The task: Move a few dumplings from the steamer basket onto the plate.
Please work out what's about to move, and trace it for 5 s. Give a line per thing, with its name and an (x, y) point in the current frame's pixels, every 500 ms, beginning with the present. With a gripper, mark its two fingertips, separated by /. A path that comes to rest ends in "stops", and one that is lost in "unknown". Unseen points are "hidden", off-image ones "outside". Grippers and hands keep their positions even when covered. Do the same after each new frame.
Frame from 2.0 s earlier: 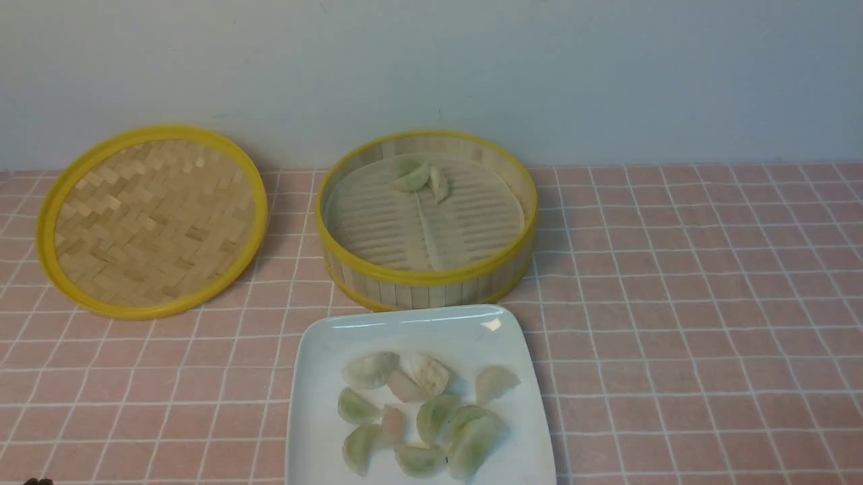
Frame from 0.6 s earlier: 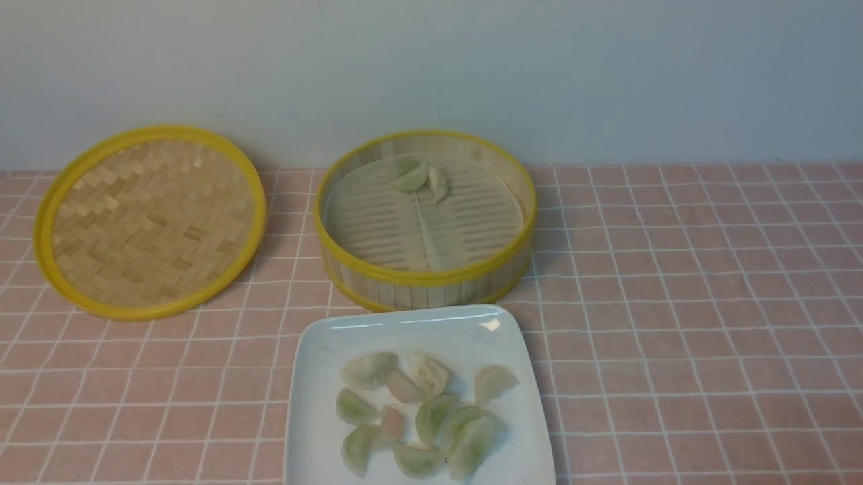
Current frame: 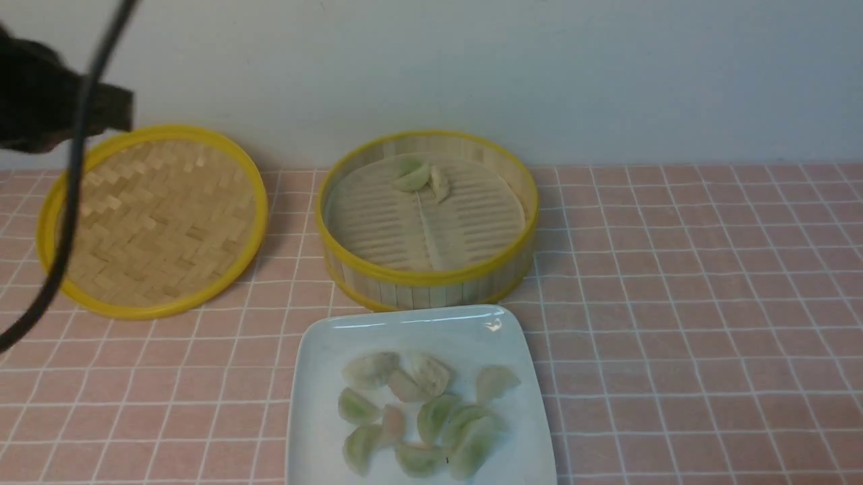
pale green dumpling: (413, 178) (413, 178) (413, 178) (413, 176) (415, 170) (393, 107) (387, 273) (386, 430) (383, 476) stops
robot's left gripper: (104, 115)/(104, 115) (358, 72)/(358, 72) (408, 140)/(409, 140) (402, 163)/(432, 184) (406, 176)/(420, 184) (401, 39)/(421, 44) (382, 345)/(401, 356) (392, 264)/(439, 286) (417, 132)/(421, 133) (431, 165)/(465, 177) (435, 188)/(462, 201)

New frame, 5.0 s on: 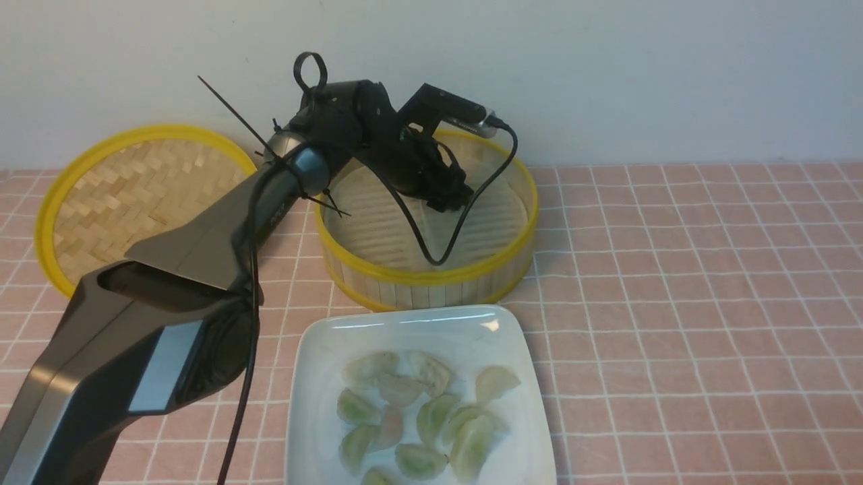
white dumpling: hidden (433, 181) (433, 181) (433, 181) (437, 183) (438, 183) (438, 183) hidden (403, 174) (400, 109) (408, 212)
robot's left gripper: (435, 188)/(462, 201) (442, 134)/(442, 134) (429, 106)/(431, 107) (406, 152)/(437, 174) (417, 183)/(419, 184) (410, 121)/(410, 121) (440, 149)/(467, 161) (436, 166)/(466, 183) (406, 173)/(430, 186) (403, 88)/(432, 98) (381, 241)/(414, 253)

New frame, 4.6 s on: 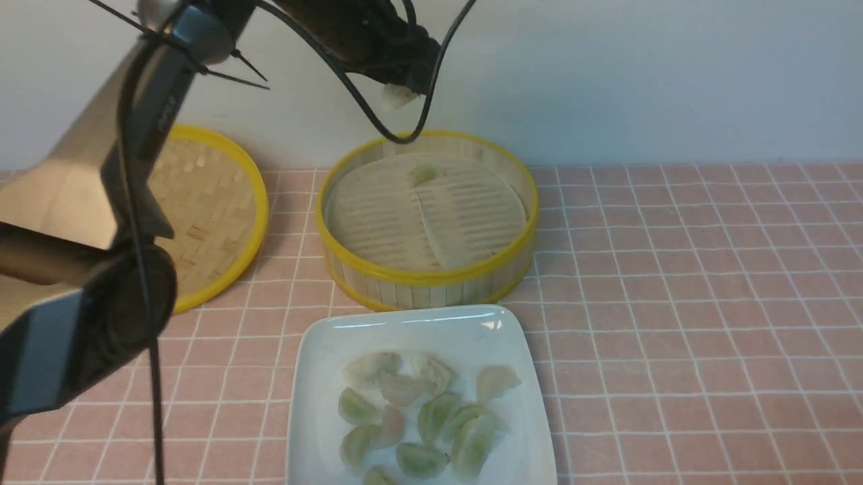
white dumpling: (399, 93) (410, 241) (421, 389) stops
green dumpling: (421, 175) (421, 175) (421, 175) (421, 175) hidden (426, 112) (382, 75) (366, 161) (389, 317) (411, 358) (411, 358)
robot's left gripper: (395, 76)/(425, 84) (388, 292)/(420, 306) (404, 257)/(436, 276) (409, 112)/(409, 113) (408, 161)/(431, 174) (416, 171)/(423, 174) (388, 12)/(400, 14) (315, 252)/(327, 256) (368, 301)/(392, 312) (370, 241)/(381, 245) (164, 179)/(164, 179)

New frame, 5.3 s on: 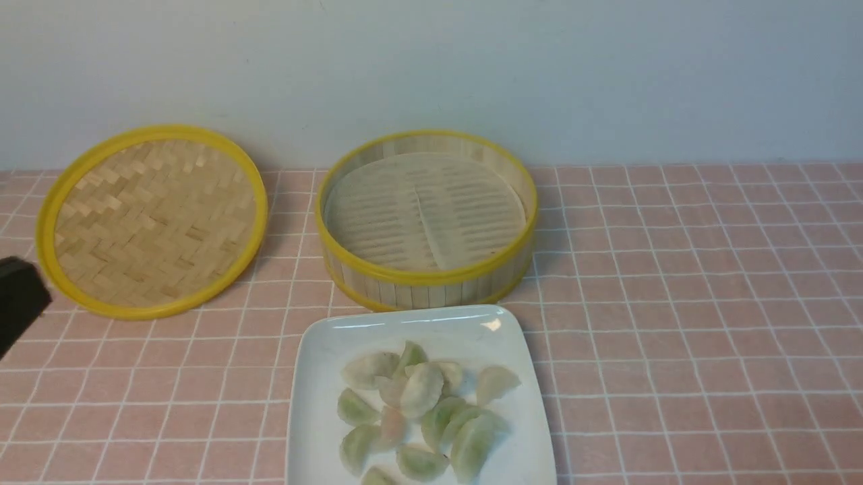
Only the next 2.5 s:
robot's left gripper: (53, 277)/(53, 277) (40, 381)/(40, 381) outside stops

